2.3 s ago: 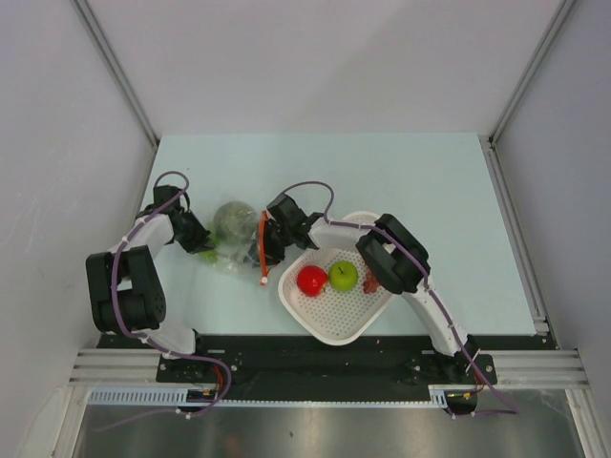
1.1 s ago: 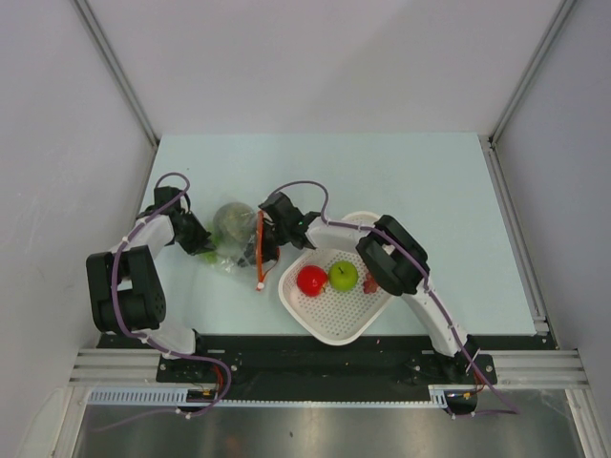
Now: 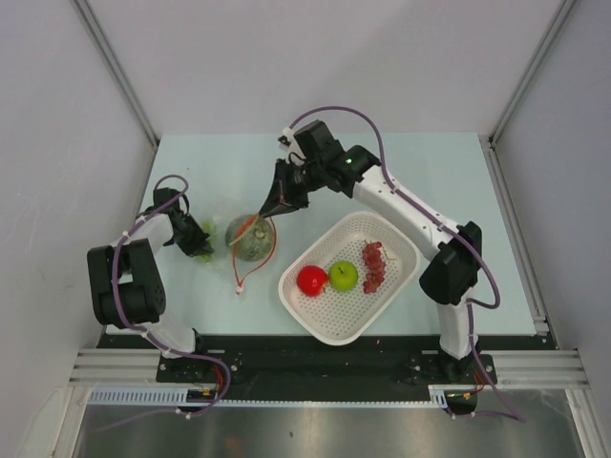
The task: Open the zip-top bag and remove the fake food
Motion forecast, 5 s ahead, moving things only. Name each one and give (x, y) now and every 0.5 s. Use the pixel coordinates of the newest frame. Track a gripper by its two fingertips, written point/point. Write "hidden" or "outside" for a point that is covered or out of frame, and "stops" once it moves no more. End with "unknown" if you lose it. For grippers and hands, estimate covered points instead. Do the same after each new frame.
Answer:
green netted melon: (250, 238) (351, 229) (388, 250) (379, 267) (368, 267) (360, 266) stops
red round fruit: (311, 281) (311, 281) (311, 281) (311, 281) (306, 288) (303, 294) stops
green apple: (343, 276) (343, 276) (343, 276) (342, 276) (329, 272) (321, 270) stops
red grape bunch: (373, 267) (373, 267) (376, 264) (385, 266) (387, 266) (388, 266) (388, 266) (388, 266) (388, 266) hidden (388, 266)
robot's left gripper: (212, 250)/(212, 250) (209, 248)/(210, 248) (201, 240)/(204, 237) (190, 239)/(194, 235) (186, 244)/(189, 242) (190, 250)/(192, 249) (198, 252)/(199, 251) (205, 252)/(206, 251) (210, 251)/(211, 250) stops
robot's right gripper: (263, 214)/(263, 214) (350, 215)/(350, 215) (370, 239)/(380, 242) (326, 236)/(350, 235) (281, 238)/(283, 238) (253, 255)/(256, 256) (235, 252)/(239, 254) (233, 251)/(235, 252) (236, 252)/(237, 252) (216, 244)/(219, 245) (233, 243)/(239, 246)

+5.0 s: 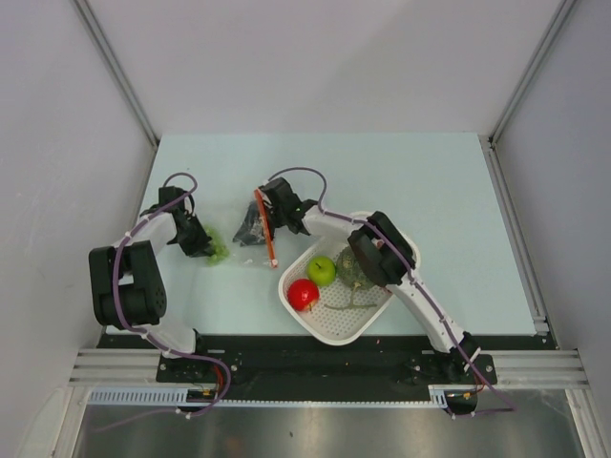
clear zip-top bag with orange zipper: (239, 235) (237, 235) (238, 236) (237, 232) (239, 231) (241, 230) (238, 232) (234, 233) (232, 231) (223, 230) (216, 223)
green grape bunch: (215, 245) (214, 245) (214, 245) (217, 243) (220, 241) (224, 238) (227, 237) (233, 236) (247, 233) (290, 250) (328, 284)
robot's left gripper: (212, 254)/(213, 253) (212, 254)/(213, 253) (211, 254)/(214, 252) (207, 257)/(208, 257) (187, 257)/(199, 246) (204, 259)/(215, 247) (214, 250)/(214, 250) (193, 246)/(193, 246) (192, 235)/(192, 235) (172, 213)/(172, 213) (144, 212)/(167, 196)
robot's right gripper: (234, 242)/(241, 245) (223, 251)/(230, 255) (224, 258)/(225, 258) (229, 247)/(229, 247) (234, 252)/(234, 252) (238, 245)/(238, 245) (234, 248)/(234, 249) (249, 238)/(249, 238) (251, 224)/(251, 224) (292, 236)/(292, 236) (343, 279)/(343, 279)

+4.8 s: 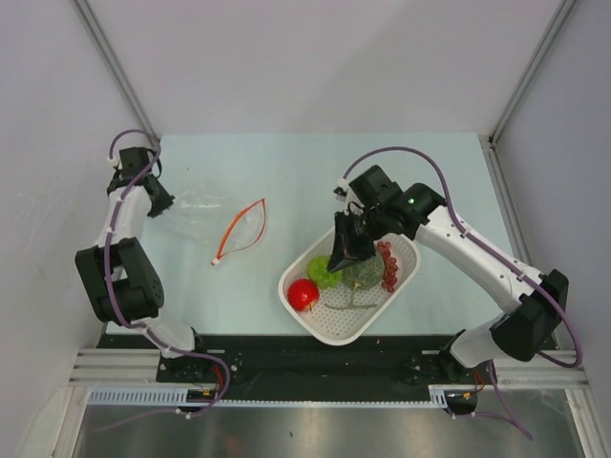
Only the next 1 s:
green grape bunch: (327, 275) (330, 302) (326, 311)
robot's left gripper: (161, 212)/(166, 208) (160, 204)/(190, 187) (259, 229)/(292, 230)
robot's right gripper: (330, 269)/(330, 269) (340, 290)/(358, 289) (354, 262)/(386, 262)

